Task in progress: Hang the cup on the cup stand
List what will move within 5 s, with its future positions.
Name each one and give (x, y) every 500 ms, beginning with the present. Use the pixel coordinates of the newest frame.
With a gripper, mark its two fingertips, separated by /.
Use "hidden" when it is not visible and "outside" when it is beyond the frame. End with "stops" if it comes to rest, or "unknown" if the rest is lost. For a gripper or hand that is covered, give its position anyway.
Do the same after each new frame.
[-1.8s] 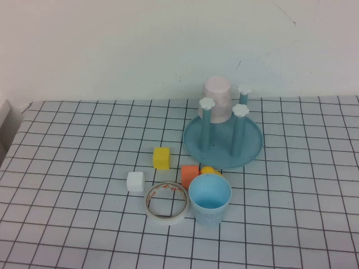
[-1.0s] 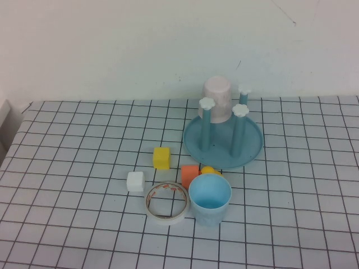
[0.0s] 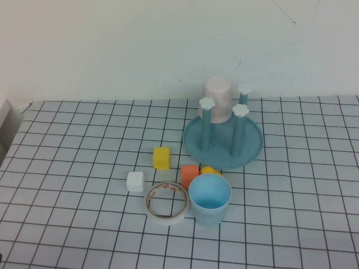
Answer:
light blue cup: (210, 199) (210, 199) (210, 199) (210, 199) (210, 199) (210, 199) (211, 192) (209, 161) (208, 131) (205, 95) (208, 96)
robot's left gripper: outside outside (74, 163)/(74, 163) (147, 166)/(147, 166) (194, 153)/(201, 160) (190, 170)/(214, 187) (203, 185)/(205, 186) (196, 112)/(197, 113) (190, 108)/(191, 109) (181, 72)/(183, 72) (185, 71)/(187, 72)
robot's right gripper: outside outside outside outside outside outside outside outside outside (333, 182)/(335, 198) (263, 75)/(266, 111)

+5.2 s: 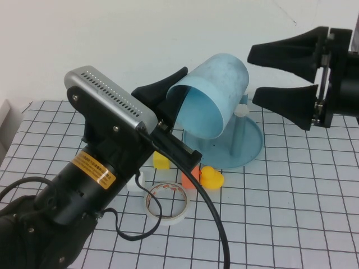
light blue cup: (209, 96) (209, 95) (206, 90) (203, 87) (200, 85) (207, 59) (215, 53) (227, 48) (235, 63) (243, 78) (240, 87)
robot's left gripper: (186, 72)/(187, 72) (186, 70)/(187, 71) (185, 68)/(186, 69) (183, 66)/(184, 67) (177, 65)/(194, 75) (176, 66)/(199, 79) (176, 68)/(200, 81) (178, 78)/(201, 89) (181, 127)/(183, 127) (93, 167)/(93, 167) (53, 198)/(53, 198)
robot's right gripper: (250, 57)/(255, 96) (229, 58)/(235, 101) (216, 46)/(223, 91) (210, 52)/(216, 88) (205, 57)/(214, 88) (210, 26)/(224, 48) (217, 23)/(234, 39) (226, 22)/(247, 32) (248, 26)/(278, 20) (230, 64)/(255, 55) (224, 75)/(248, 66)

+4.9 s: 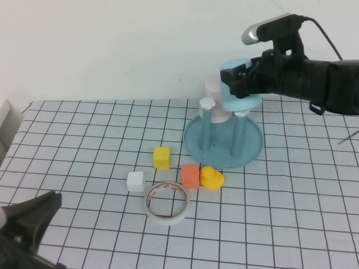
light blue cup: (240, 85) (239, 95) (240, 125) (241, 126) stops
robot's left gripper: (57, 197)/(57, 197) (51, 201)/(51, 201) (51, 209)/(51, 209) (51, 213)/(51, 213) (50, 214)/(50, 214) (50, 214)/(50, 214) (50, 214)/(50, 214) (50, 215)/(50, 215) (50, 215)/(50, 215) (49, 217)/(49, 217) outside
robot's right gripper: (225, 76)/(249, 66) (221, 80)/(248, 69) (231, 56)/(260, 49) outside outside outside outside outside stops

